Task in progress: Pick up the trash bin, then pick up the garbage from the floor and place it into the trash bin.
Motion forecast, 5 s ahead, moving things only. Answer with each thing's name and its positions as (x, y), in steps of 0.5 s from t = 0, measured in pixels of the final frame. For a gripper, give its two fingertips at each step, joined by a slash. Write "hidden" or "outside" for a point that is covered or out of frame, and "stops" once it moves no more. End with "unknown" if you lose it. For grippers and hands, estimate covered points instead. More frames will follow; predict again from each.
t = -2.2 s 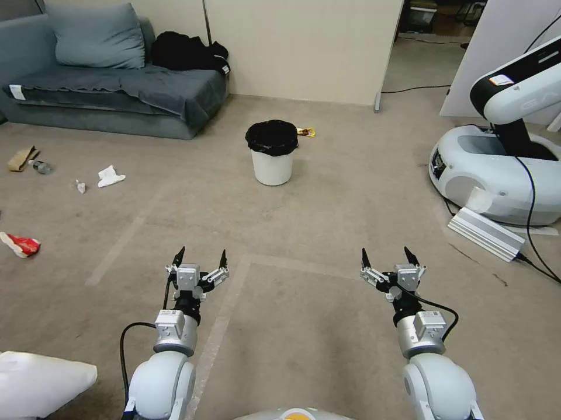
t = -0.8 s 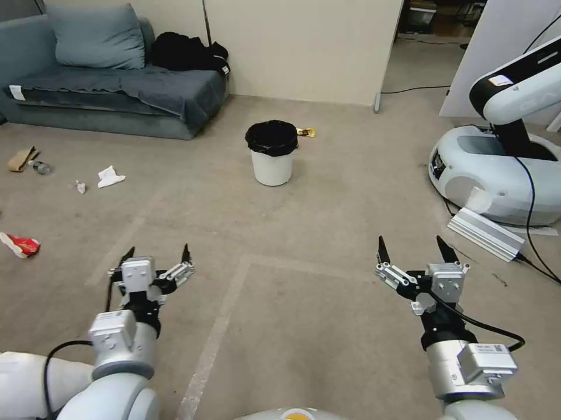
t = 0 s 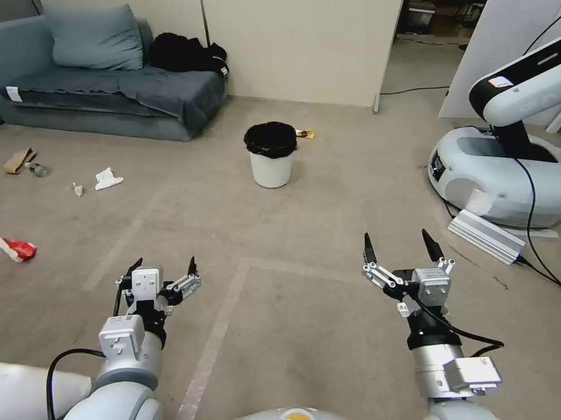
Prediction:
white trash bin with black liner: (271, 155) (270, 166) (269, 178) (268, 191) (267, 207) (266, 227) (265, 258) (263, 286) (261, 303) stops
silver and brown snack wrapper: hidden hidden hidden hidden hidden (286, 195) (286, 215) (286, 232) (286, 242) stops
yellow snack wrapper: (303, 134) (303, 141) (302, 149) (303, 157) (305, 167) (307, 179) (309, 196) (310, 211) (311, 220) stops
robot's left gripper: (141, 261)/(193, 258) (141, 261)/(192, 259) (141, 260)/(192, 258) (140, 260)/(191, 257) (141, 260)/(192, 257) (144, 259)/(195, 257) (149, 258)/(200, 257) (148, 259)/(199, 258) (158, 264)/(207, 263) (195, 274)/(238, 273) (196, 282)/(237, 281)
robot's right gripper: (423, 232)/(367, 236) (424, 232)/(368, 236) (424, 232)/(368, 236) (426, 232)/(370, 236) (426, 233)/(370, 237) (416, 237)/(362, 242) (416, 238)/(362, 243) (418, 237)/(363, 242) (417, 234)/(362, 240) (417, 234)/(361, 241) (410, 236)/(356, 244)

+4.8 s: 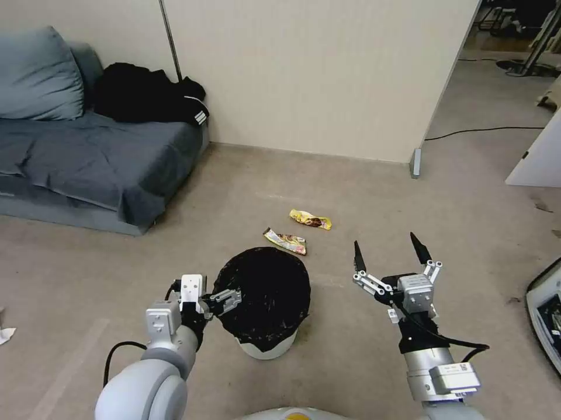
white trash bin with black liner: (261, 303) (261, 303) (261, 303) (261, 303) (263, 303) (265, 305) (252, 298) (231, 291) (227, 301) (227, 298) (228, 292)
silver and brown snack wrapper: (286, 242) (286, 242) (286, 242) (286, 242) (286, 243) (287, 243) (286, 242) (286, 242) (286, 244) (286, 254) (286, 268)
yellow snack wrapper: (311, 220) (311, 220) (311, 220) (311, 220) (312, 220) (312, 220) (311, 220) (311, 220) (311, 221) (312, 230) (313, 242)
robot's left gripper: (197, 280)/(238, 279) (191, 282)/(231, 281) (202, 293)/(238, 289) (210, 297)/(236, 294) (222, 298)/(228, 297) (224, 301)/(226, 301) (205, 282)/(206, 282) (178, 276)/(179, 276) (173, 281)/(174, 281) (174, 279)/(175, 279) (176, 275)/(177, 275)
robot's right gripper: (410, 236)/(356, 244) (409, 236)/(355, 245) (407, 237)/(354, 246) (403, 238)/(351, 247) (406, 238)/(353, 246) (413, 234)/(358, 242) (415, 231)/(358, 237) (402, 231)/(346, 239) (407, 233)/(351, 242) (404, 235)/(349, 244) (403, 236)/(349, 246)

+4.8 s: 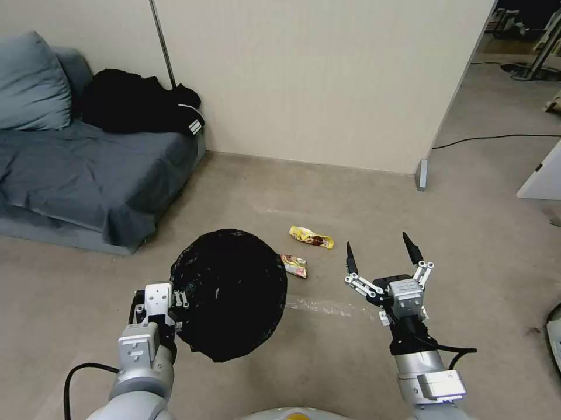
white trash bin with black liner: (229, 295) (228, 288) (228, 288) (217, 281) (217, 285) (216, 289) (216, 291) (215, 297) (216, 303) (218, 308) (219, 311)
robot's left gripper: (176, 277)/(177, 277) (176, 270)/(177, 270) (175, 269)/(176, 269) (164, 267)/(165, 267) (160, 269)/(161, 269) (164, 272)/(165, 272) (164, 274)/(165, 274) (163, 279)/(164, 279) (162, 286)/(163, 286) (165, 290)/(166, 290) (166, 292)/(167, 292)
robot's right gripper: (403, 235)/(348, 245) (402, 237)/(348, 247) (396, 235)/(344, 248) (380, 209)/(340, 223) (341, 217)/(317, 241) (314, 243)/(301, 272) (288, 261)/(276, 292) (295, 262)/(283, 290) (302, 259)/(288, 285) (307, 263)/(292, 287) (312, 266)/(297, 287)

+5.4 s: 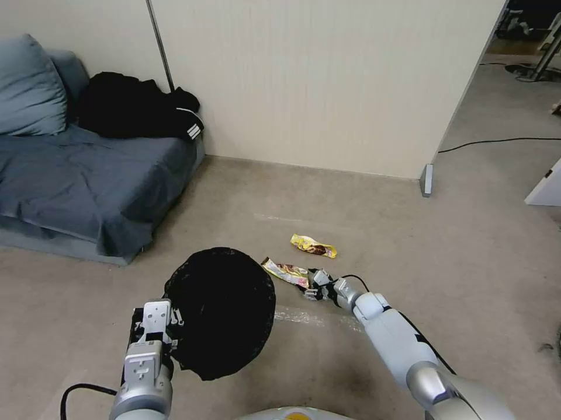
white trash bin with black liner: (220, 313) (220, 313) (221, 313) (221, 313) (222, 312) (226, 311) (230, 312) stops
silver and brown snack wrapper: (287, 274) (286, 271) (289, 268) (287, 261) (284, 233) (275, 217) (248, 269) (231, 287) (221, 289) hidden (210, 322)
robot's left gripper: (168, 293)/(168, 293) (168, 294)/(168, 294) (170, 293)/(170, 293) (169, 293)/(170, 293) (168, 292)/(169, 292) (177, 291)/(177, 291) (181, 291)/(181, 291) stops
robot's right gripper: (309, 270)/(297, 286) (305, 274)/(297, 284) (304, 280)/(304, 280) (304, 273)/(304, 273) (305, 245)/(305, 246) (298, 238)/(297, 238) (273, 294)/(273, 294) (254, 301)/(254, 301) (248, 298)/(244, 305) (263, 298)/(246, 329) (281, 276)/(256, 318)

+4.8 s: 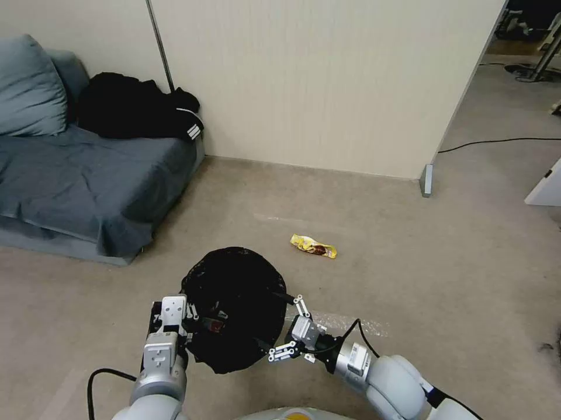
white trash bin with black liner: (233, 310) (232, 312) (231, 309) (230, 307) (230, 306) (230, 304) (230, 306) (228, 310) (225, 315) stops
yellow snack wrapper: (314, 247) (314, 247) (314, 247) (314, 247) (314, 260) (316, 276) stops
robot's left gripper: (185, 289)/(185, 289) (183, 290)/(184, 290) (182, 289)/(182, 289) (181, 287)/(182, 287) (181, 286)/(182, 286) (181, 285)/(182, 285) (181, 286)/(182, 286) (176, 289)/(177, 289) (174, 296)/(175, 296) stops
robot's right gripper: (275, 294)/(252, 335) (317, 224)/(281, 261) (362, 253)/(316, 271) (366, 262)/(322, 276) (367, 258)/(323, 273) (366, 255)/(321, 272) (365, 247)/(322, 265) (353, 219)/(322, 242) (330, 219)/(311, 243) (319, 240)/(303, 265) (312, 258)/(297, 282)

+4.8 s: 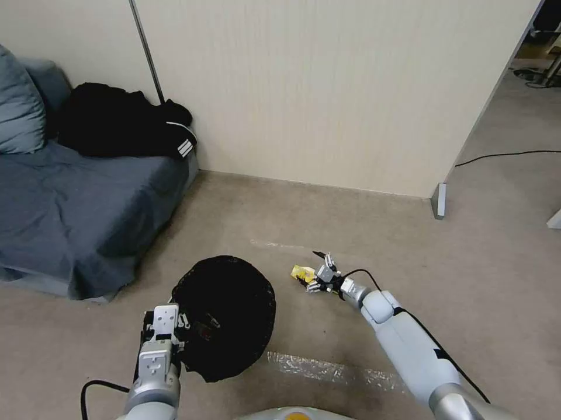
yellow snack wrapper: (316, 280) (316, 280) (319, 278) (318, 280) (320, 281) (320, 274) (295, 251) (253, 270) (232, 310) (230, 324) (233, 317)
robot's left gripper: (174, 299)/(175, 299) (175, 299)/(176, 299) (176, 302)/(177, 302) (178, 303)/(179, 303) (178, 302)/(179, 302) (179, 301)/(180, 301) (178, 300)/(179, 300) (182, 300)/(183, 300) (182, 299)/(182, 298) (185, 299)/(186, 299) (185, 302)/(186, 302)
robot's right gripper: (312, 253)/(297, 278) (313, 266)/(298, 289) (319, 271)/(302, 291) (319, 278)/(308, 289) (314, 278)/(313, 280) (318, 280)/(317, 280) (292, 246)/(292, 246) (244, 269)/(244, 269) (220, 325)/(219, 325) (227, 337)/(227, 337) (226, 314)/(226, 314)

